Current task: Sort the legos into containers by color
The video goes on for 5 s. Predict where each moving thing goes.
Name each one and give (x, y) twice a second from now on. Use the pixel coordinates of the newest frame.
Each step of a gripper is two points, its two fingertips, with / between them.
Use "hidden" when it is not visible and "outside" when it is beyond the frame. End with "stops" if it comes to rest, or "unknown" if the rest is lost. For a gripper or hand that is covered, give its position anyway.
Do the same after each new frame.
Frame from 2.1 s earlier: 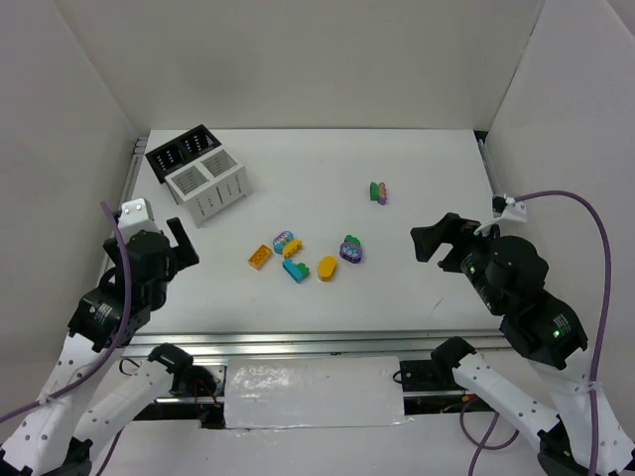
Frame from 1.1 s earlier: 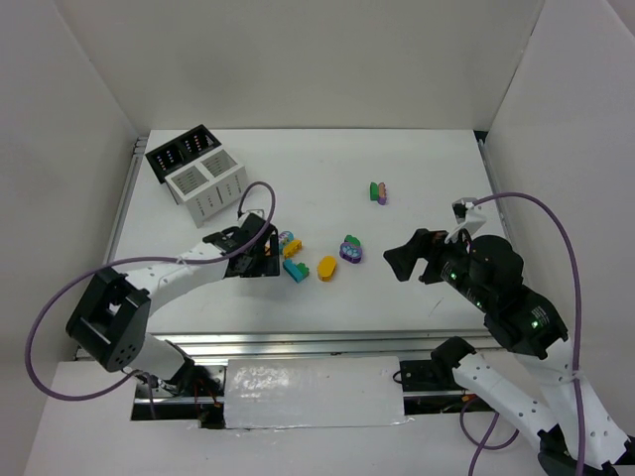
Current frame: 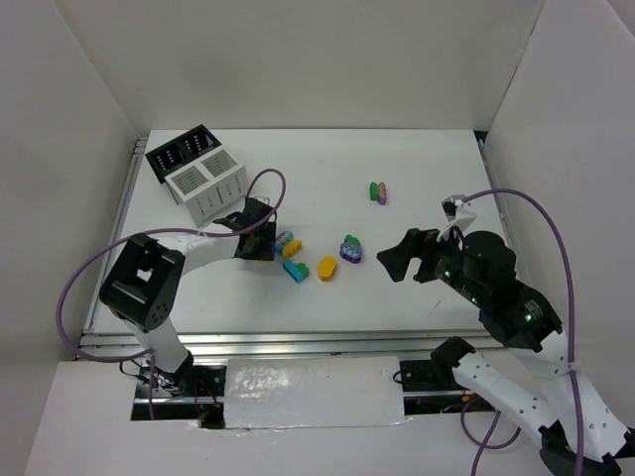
orange-yellow rectangular brick: (260, 257) hidden hidden (227, 164) (225, 167) (222, 171) hidden hidden hidden hidden hidden
robot's left gripper: (244, 254)/(267, 256) (245, 253)/(258, 254) (223, 160)/(236, 155) (222, 162)/(233, 156) (218, 172)/(229, 166) (215, 175)/(233, 165) (212, 171)/(240, 157) (289, 228)/(322, 232) (311, 266)/(339, 274) (321, 264)/(337, 268) (238, 157)/(256, 152)
robot's right gripper: (378, 253)/(410, 248) (377, 254)/(409, 249) (377, 254)/(409, 249) (376, 253)/(408, 247) (374, 254)/(405, 248) (372, 254)/(404, 249) (371, 255)/(403, 250) (393, 243)/(427, 248) (402, 239)/(436, 246) (399, 241)/(433, 247) (392, 247)/(426, 251)

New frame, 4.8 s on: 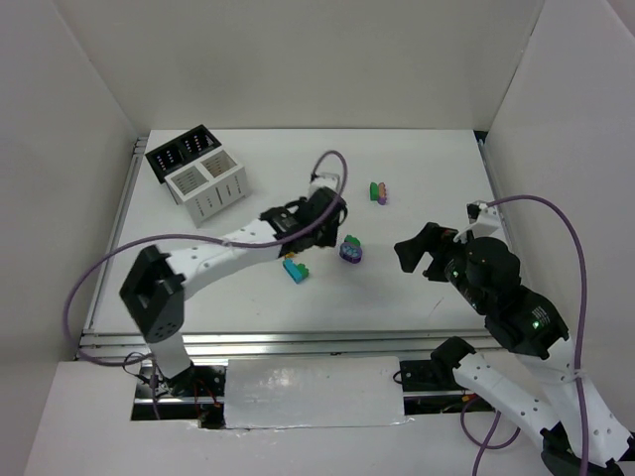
teal oval printed brick: hidden (283, 241) (283, 241) (283, 241) (283, 241) (283, 241) (285, 236) (311, 231) (330, 240) (335, 249) (332, 262)
yellow curved brick: (292, 248) (292, 248) (292, 248) (292, 248) (292, 248) (292, 248) (294, 242) (317, 240) (330, 252) (329, 262) (328, 277)
robot's left gripper: (312, 229)/(330, 233) (204, 145)/(220, 139) (204, 164)/(222, 157) (197, 161)/(227, 149) (272, 217)/(302, 225) (276, 237)/(303, 248) (281, 233)/(303, 241) (304, 212)/(323, 231) (329, 236)/(341, 264) (335, 243)/(346, 272) (321, 235)/(340, 268)
robot's right gripper: (397, 244)/(430, 249) (387, 249)/(420, 251) (381, 250)/(415, 251) (376, 251)/(409, 251) (366, 257)/(398, 256) (365, 258)/(397, 257) (365, 259)/(397, 258) (370, 237)/(400, 243) (338, 256)/(363, 258) (331, 261)/(341, 261) (333, 263)/(342, 258)

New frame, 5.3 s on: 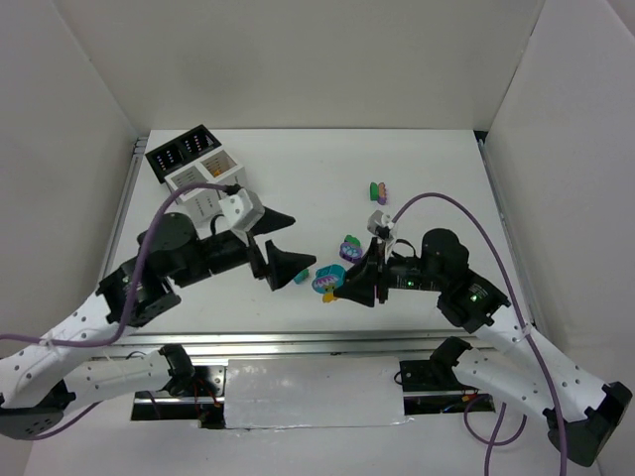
teal oval printed brick: (328, 279) (323, 288) (328, 287) (327, 283) (307, 250) (278, 201) hidden hidden (190, 184) stops
yellow curved brick: (331, 295) (330, 306) (337, 299) (337, 295) (335, 293) (335, 284) (339, 277) (339, 282) (316, 250) (267, 189) (229, 161)
robot's left gripper: (298, 221)/(318, 257) (320, 274)/(327, 307) (331, 284)/(334, 298) (332, 282)/(334, 296) (319, 253)/(323, 264) (221, 173)/(235, 169) (172, 183)/(183, 175) (173, 179)/(189, 169) (168, 179)/(196, 162) (140, 209)/(174, 190) (156, 247)/(190, 233)
robot's right gripper: (334, 290)/(337, 279) (331, 304)/(329, 291) (335, 316)/(329, 282) (334, 301)/(331, 287) (331, 303)/(328, 289) (329, 285)/(331, 273) (334, 283)/(338, 272) (334, 288)/(337, 277) (328, 278)/(333, 269) (256, 170)/(268, 168) (227, 168)/(238, 164)

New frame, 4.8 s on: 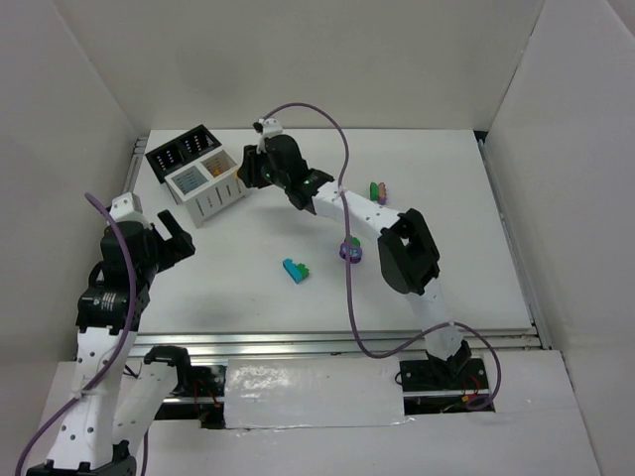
yellow curved brick: (242, 173) (218, 154) (221, 167) stops
long teal brick: (293, 271) (293, 271) (293, 271) (293, 271) (293, 271) (293, 271) (293, 271) (293, 271) hidden (313, 254) (319, 275)
small green brick: (303, 270) (303, 270) (303, 270) (303, 270) (303, 270) (303, 270) (303, 270) (303, 270) hidden hidden (321, 285)
robot's left gripper: (154, 249)/(188, 234) (159, 245)/(193, 231) (161, 245)/(194, 232) (163, 244)/(197, 232) (169, 243)/(202, 232) (249, 260)/(281, 252) (289, 266)/(318, 258) (286, 271)/(312, 263) (292, 271)/(308, 267) (312, 261)/(325, 271) (319, 277)/(326, 293)
robot's right gripper: (237, 174)/(249, 171) (215, 155)/(226, 151) (219, 170)/(229, 165) (209, 165)/(235, 155) (252, 176)/(285, 170) (344, 213)/(378, 215) (347, 242)/(380, 242) (343, 245)/(376, 244) (347, 239)/(379, 241) (338, 249)/(360, 253) (316, 266)/(334, 269)

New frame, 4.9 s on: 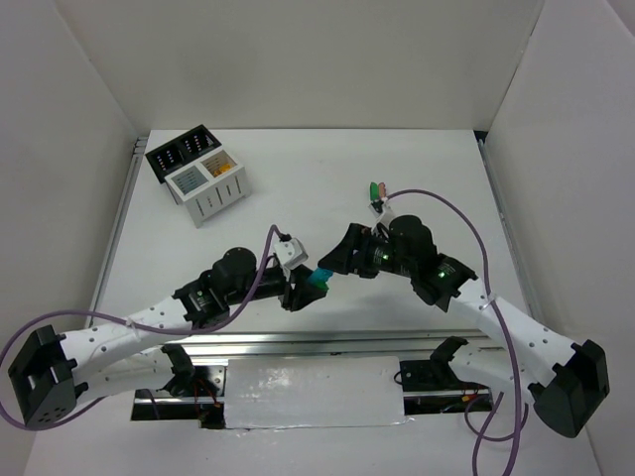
long teal brick: (319, 276) (318, 272) (320, 266) (323, 286) (326, 296) (326, 295) (323, 290) (323, 287) (321, 288) (318, 286) (290, 263)
small green brick: (321, 286) (320, 283) hidden (329, 309) (331, 312) (331, 310) (329, 303) (329, 300) (327, 301) (326, 298) (329, 287)
robot's left gripper: (318, 277)/(326, 292) (319, 274)/(327, 290) (315, 259)/(332, 288) (310, 280)/(316, 314) (322, 297)/(324, 317) (329, 304)/(329, 315) (325, 296)/(326, 309) (326, 294)/(327, 307) (322, 295)/(324, 308) (319, 292)/(321, 305) (308, 280)/(312, 292)
robot's right gripper: (319, 263)/(338, 266) (315, 273)/(324, 274) (315, 269)/(322, 265) (328, 296)/(328, 283) (327, 304)/(324, 291) (327, 306)/(323, 293) (326, 312)/(319, 287) (327, 308)/(322, 294) (325, 309)/(322, 297) (324, 307)/(321, 294) (328, 296)/(328, 284)

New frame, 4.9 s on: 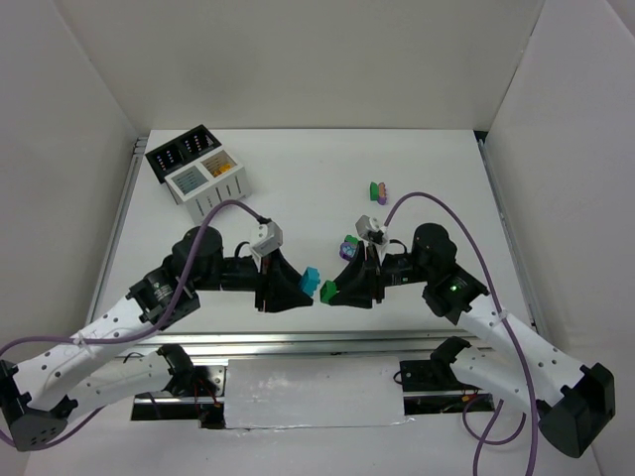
long teal brick: (310, 282) (198, 177) (189, 176) (191, 184) stops
small green brick: (328, 292) (332, 268) (333, 269) (331, 271) (329, 272) (325, 273) (327, 279) (328, 288) (328, 291) (327, 286) (326, 278)
robot's left gripper: (311, 287)/(313, 300) (200, 190)/(212, 185) (185, 175)/(195, 167) (185, 186)/(198, 176) (177, 184)/(201, 164) (282, 230)/(301, 238) (326, 271)/(338, 284) (330, 274)/(334, 285) (331, 281)/(333, 294) (331, 282)/(333, 291) (329, 279)/(332, 288)
robot's right gripper: (329, 300)/(327, 288) (330, 276)/(334, 265) (331, 277)/(335, 267) (328, 278)/(332, 268) (327, 279)/(330, 270) (322, 279)/(325, 270) (324, 289)/(324, 279) (328, 297)/(325, 286) (329, 299)/(326, 288) (328, 299)/(325, 288) (328, 302)/(323, 272)

